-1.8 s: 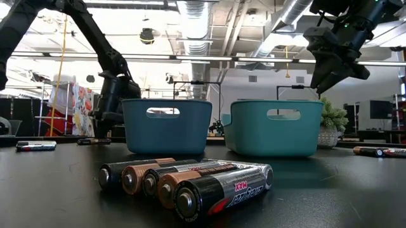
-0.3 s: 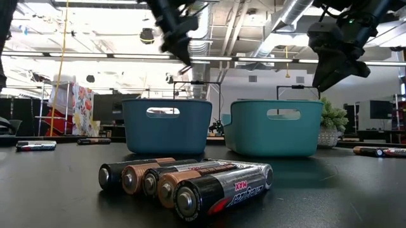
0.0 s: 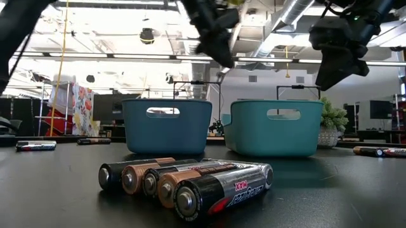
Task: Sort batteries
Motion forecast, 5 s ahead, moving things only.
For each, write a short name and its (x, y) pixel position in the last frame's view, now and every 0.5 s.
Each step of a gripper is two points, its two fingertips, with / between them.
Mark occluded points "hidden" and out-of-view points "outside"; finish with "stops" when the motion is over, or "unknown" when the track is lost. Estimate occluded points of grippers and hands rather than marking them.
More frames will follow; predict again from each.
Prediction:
left gripper: (228, 68)/(232, 67) (271, 113)/(276, 111) (274, 129)/(279, 128) (270, 125)/(279, 124) (251, 83)/(260, 80) (216, 79)/(223, 77) (181, 93)/(186, 91) (146, 109)/(150, 108) (112, 126)/(115, 125) (101, 134)/(104, 132) (95, 139)/(98, 138)
right gripper: (316, 87)/(320, 93) (330, 86)/(334, 92) (338, 85)/(341, 91) (343, 85)/(346, 91) (342, 85)/(346, 91) (337, 85)/(344, 91) (333, 86)/(340, 92) (328, 86)/(336, 92) (324, 87)/(332, 92) stops

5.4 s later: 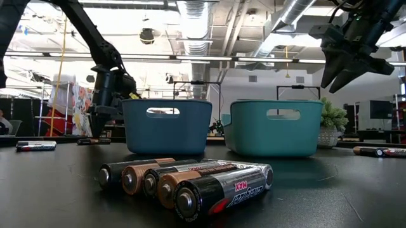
black and copper battery: hidden hidden hidden hidden (95, 139) (113, 124) (161, 88) (176, 87) hidden hidden hidden
left gripper: (95, 139)/(98, 138) (95, 140)/(98, 139) (95, 140)/(98, 139) (94, 140)/(98, 140) (93, 141)/(97, 140) (114, 125)/(118, 124) (159, 89)/(163, 87) (175, 89)/(180, 88) (171, 122)/(176, 121) (168, 134)/(175, 134) (172, 119)/(178, 118)

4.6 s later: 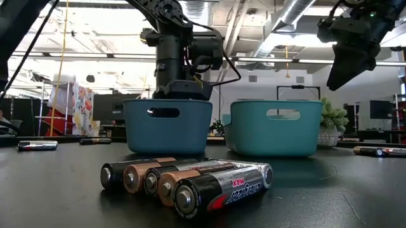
left gripper: (167, 136)/(175, 135) (173, 115)/(179, 114) (157, 109)/(162, 107) (137, 106)/(141, 104) (119, 109)/(122, 108) (114, 115)/(118, 114) (106, 124)/(110, 123) (101, 132)/(105, 131) (96, 141)/(100, 139) (96, 141)/(100, 140) (103, 137)/(106, 136)
right gripper: (327, 86)/(331, 91) (326, 86)/(331, 91) (325, 86)/(330, 91) (323, 86)/(330, 91) (321, 87)/(329, 91) (318, 87)/(326, 92) stops

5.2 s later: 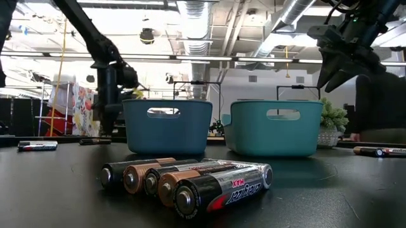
left gripper: (107, 134)/(110, 133) (159, 133)/(163, 132) (211, 131)/(216, 130) (264, 130)/(269, 129) (264, 126)/(271, 124) (236, 102)/(243, 101) (190, 90)/(195, 89) (169, 100)/(173, 99) (135, 114)/(139, 113) (110, 128)/(114, 127) (104, 139)/(108, 137)

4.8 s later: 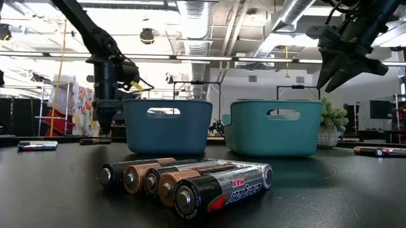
black and copper battery: (100, 141) (100, 141) (98, 141) (95, 141) (95, 141) (95, 141) (95, 141) (95, 141) (115, 114) hidden hidden
left gripper: (104, 135)/(108, 134) (104, 145)/(108, 142) (105, 144)/(109, 142) (107, 143)/(111, 141) (99, 137)/(102, 136) (97, 140)/(100, 138) (95, 142)/(99, 141) (95, 142)/(98, 141) (116, 115)/(120, 114) (137, 121)/(142, 120) (158, 126)/(164, 125)

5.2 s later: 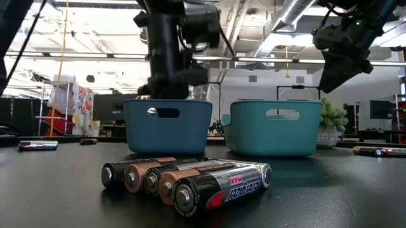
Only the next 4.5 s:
black and copper battery: (88, 142) (88, 142) (88, 142) (88, 142) (88, 142) (88, 142) (88, 142) (88, 142) (99, 121) (124, 85)
left gripper: (166, 128)/(173, 127) (161, 109)/(168, 109) (156, 91)/(164, 90) (130, 90)/(140, 90) (83, 116)/(95, 116) (83, 136)/(92, 138) (84, 145)/(93, 146) (86, 145)/(93, 146) (96, 122)/(102, 122) (123, 86)/(129, 86)
right gripper: (319, 89)/(325, 93) (322, 90)/(329, 95) (325, 92)/(333, 96) (322, 90)/(330, 95) (311, 85)/(319, 90) stops

